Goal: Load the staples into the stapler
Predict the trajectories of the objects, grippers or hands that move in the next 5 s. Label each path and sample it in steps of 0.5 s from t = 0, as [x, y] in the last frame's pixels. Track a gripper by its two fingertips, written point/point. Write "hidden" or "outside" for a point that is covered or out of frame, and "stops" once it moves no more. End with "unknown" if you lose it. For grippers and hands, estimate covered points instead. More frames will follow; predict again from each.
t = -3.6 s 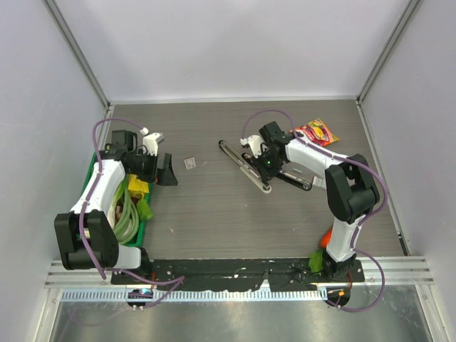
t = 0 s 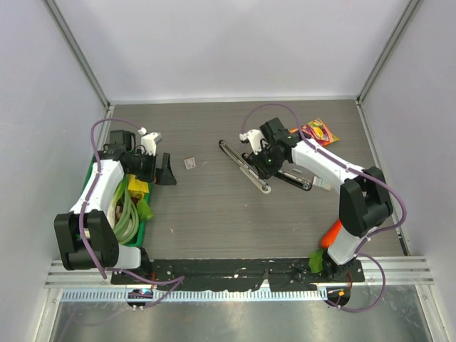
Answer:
robot's right gripper: [261, 178]/[265, 174] [261, 180]/[265, 176] [259, 185]/[263, 181] [258, 183]/[261, 180] [258, 181]/[261, 177] [257, 181]/[259, 179] [257, 183]/[259, 180] [257, 185]/[259, 181] [257, 183]/[259, 180] stops

